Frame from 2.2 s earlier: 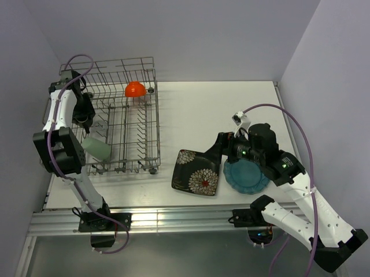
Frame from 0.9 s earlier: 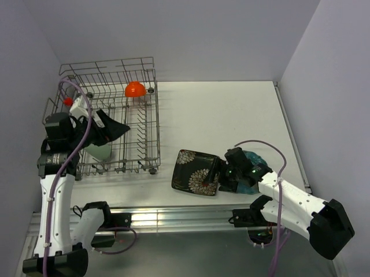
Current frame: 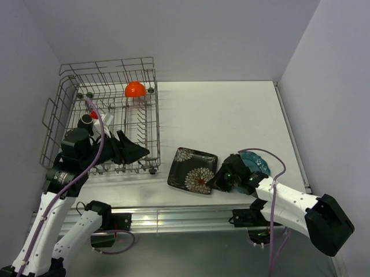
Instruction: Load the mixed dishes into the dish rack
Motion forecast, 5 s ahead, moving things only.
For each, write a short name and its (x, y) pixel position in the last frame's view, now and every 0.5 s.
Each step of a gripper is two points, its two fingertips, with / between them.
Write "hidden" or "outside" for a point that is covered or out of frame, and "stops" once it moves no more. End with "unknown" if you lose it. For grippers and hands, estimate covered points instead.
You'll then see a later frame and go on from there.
black square floral plate: (193, 171) (196, 170) (199, 171) (197, 172) (196, 172) (194, 173) (193, 172) (188, 167) (178, 172) (160, 178) (160, 190)
robot's left gripper: (139, 150)/(149, 151) (159, 169)/(170, 172) (178, 191)/(194, 199) (185, 191)/(202, 206) (181, 185)/(197, 199) (182, 178)/(195, 192) (189, 182)/(194, 190) (187, 185)/(188, 186) (178, 188)/(178, 189) (151, 195)/(151, 196) (148, 208)/(148, 208)
robot's right gripper: (208, 185)/(209, 185) (211, 181)/(211, 181) (213, 184)/(213, 184) (211, 184)/(211, 184) (211, 185)/(211, 185) (211, 187)/(211, 187) (210, 185)/(210, 185) (205, 167)/(219, 172) (204, 171)/(219, 172) (190, 169)/(194, 159) (182, 172)/(178, 163)

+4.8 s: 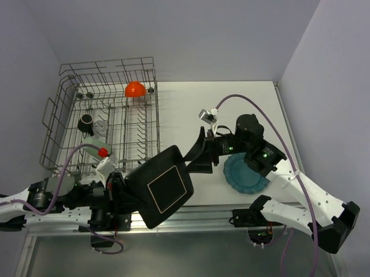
black square floral plate: (160, 186) (160, 194) (155, 198) (159, 181) (160, 128) (144, 98) (135, 96) (130, 101) (129, 104) (130, 103) (137, 95)
robot's left gripper: (149, 204)/(149, 205) (144, 212)/(144, 213) (137, 216)/(137, 216) (123, 178)/(120, 188) (128, 162)/(144, 166) (113, 146)/(132, 150) (117, 147)/(137, 151) stops
robot's right gripper: (184, 170)/(183, 159) (176, 190)/(170, 184) (169, 200)/(167, 199) (165, 192)/(164, 190) (165, 133)/(167, 131) (141, 99)/(142, 96) (138, 103)/(138, 101) (131, 110)/(131, 107) (131, 112)/(131, 109) (131, 110)/(132, 107) (138, 102)/(139, 99)

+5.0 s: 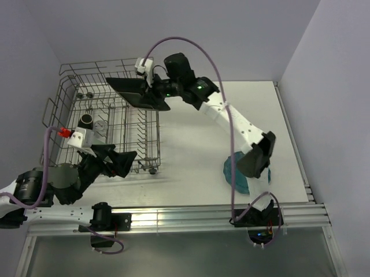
black square floral plate: (138, 94) (151, 118) (174, 165) (180, 187) (184, 196) (182, 199) (165, 194) (156, 187) (151, 187) (150, 192) (160, 182)
robot's left gripper: (115, 145)/(136, 151) (126, 146)/(146, 158) (130, 148)/(145, 169) (160, 183)/(166, 210) (174, 197)/(177, 223) (175, 212)/(175, 215) (159, 204)/(159, 207) (145, 199)/(145, 202) (143, 197)/(143, 200) (141, 202)/(141, 205) (134, 175)/(135, 199)
robot's right gripper: (139, 102)/(140, 99) (150, 121)/(150, 118) (183, 174)/(183, 171) (190, 195)/(189, 192) (192, 207)/(189, 204) (193, 209)/(191, 206) (182, 203)/(177, 192) (175, 201)/(166, 176) (158, 195)/(153, 179) (161, 197)/(160, 195) (165, 190)/(164, 188)

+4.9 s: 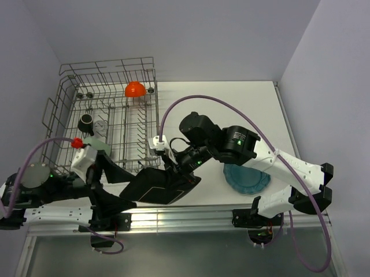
black square floral plate: (160, 186) (162, 155) (137, 120) (132, 113) (134, 109) (135, 108) (136, 103) (144, 93) (178, 151) (193, 192) (197, 196)
robot's left gripper: (138, 178)/(138, 203) (113, 145)/(128, 156) (103, 141)/(122, 147) (105, 144)/(126, 151) (102, 143)/(122, 150) (105, 145)/(125, 152) (102, 145)/(122, 152) (121, 142)/(142, 154) (143, 140)/(156, 166) (185, 185)/(187, 215) (193, 197)/(193, 221)
robot's right gripper: (165, 192)/(164, 189) (162, 161)/(162, 158) (135, 122)/(135, 120) (130, 119)/(131, 117) (132, 116)/(133, 114) (134, 114)/(134, 112) (135, 110)/(136, 108) (144, 100)/(145, 97) (182, 161)/(182, 158) (198, 200)/(197, 197) (199, 204)/(198, 202)

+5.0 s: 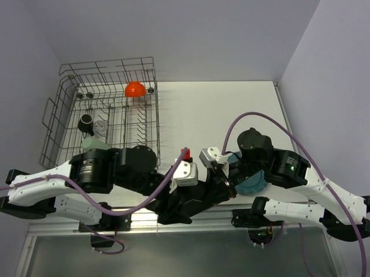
black square floral plate: (197, 196) (197, 194) (190, 187) (170, 171) (138, 159) (123, 151) (123, 146) (126, 142) (130, 150) (134, 157) (136, 159)
robot's left gripper: (192, 197)/(191, 221) (195, 197)/(197, 208) (188, 182)/(190, 190) (174, 168)/(176, 174) (143, 149)/(144, 150) (140, 134)/(140, 135) (137, 128)/(137, 128) (137, 124)/(137, 124) (138, 135)/(138, 135) (142, 144)/(142, 144) (144, 144)/(144, 145)
robot's right gripper: (199, 204)/(198, 201) (203, 203)/(202, 200) (198, 196)/(196, 185) (194, 184)/(196, 156) (208, 167)/(218, 141) (171, 172)/(182, 154) (162, 150)/(175, 135) (160, 139)/(170, 123) (159, 134)/(163, 114) (162, 138)/(157, 117) (156, 162)/(146, 144)

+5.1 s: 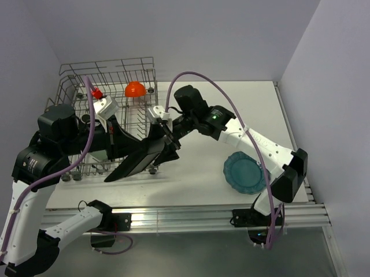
black square floral plate: (136, 159) (128, 161) (138, 150) (129, 130) (132, 134) (134, 137) (133, 139) (132, 140) (127, 140) stops
robot's left gripper: (144, 145)/(144, 145) (144, 145)/(144, 145) (129, 127)/(143, 145) (88, 121)/(110, 138) (103, 128)/(124, 141) (102, 130)/(123, 143) (104, 134)/(125, 146) (100, 139)/(121, 151) (98, 142)/(119, 154) (100, 142)/(121, 154) (102, 143)/(122, 155)
robot's right gripper: (153, 164)/(144, 149) (147, 165)/(146, 163) (147, 157)/(146, 155) (139, 143)/(138, 140) (133, 136)/(132, 133) (136, 144)/(136, 141) (135, 146)/(135, 143) (134, 146)/(134, 144) (130, 144)/(130, 132) (129, 149)/(129, 130) (124, 142)/(125, 121)

